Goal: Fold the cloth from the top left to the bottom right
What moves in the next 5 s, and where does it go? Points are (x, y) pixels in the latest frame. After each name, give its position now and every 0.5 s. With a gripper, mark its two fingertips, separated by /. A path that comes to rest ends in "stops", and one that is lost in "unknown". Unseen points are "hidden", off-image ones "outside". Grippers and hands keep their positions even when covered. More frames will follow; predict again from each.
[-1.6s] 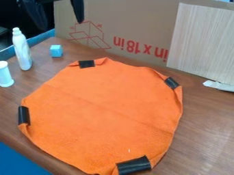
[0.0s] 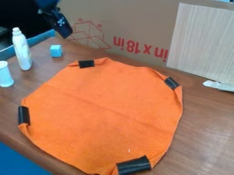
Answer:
orange cloth with black taped corners: (102, 112) (102, 112) (102, 112) (102, 111) (99, 109) (97, 110) (95, 115) (95, 123) (94, 126) (94, 130) (93, 132)
black robot gripper: (67, 37)/(69, 31) (75, 51)/(77, 44) (83, 65)/(85, 58) (88, 69)/(90, 64) (84, 67)/(87, 63) (76, 70)/(80, 65) (69, 86)/(73, 81) (68, 112)/(70, 108) (67, 112)/(70, 107) (68, 121)/(69, 111) (68, 138)/(68, 119)

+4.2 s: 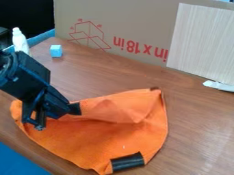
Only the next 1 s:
orange cloth with black taped corners: (94, 129) (93, 131) (93, 133)
black robot gripper: (68, 111)/(70, 106) (68, 128)/(69, 114) (68, 144)/(67, 123)

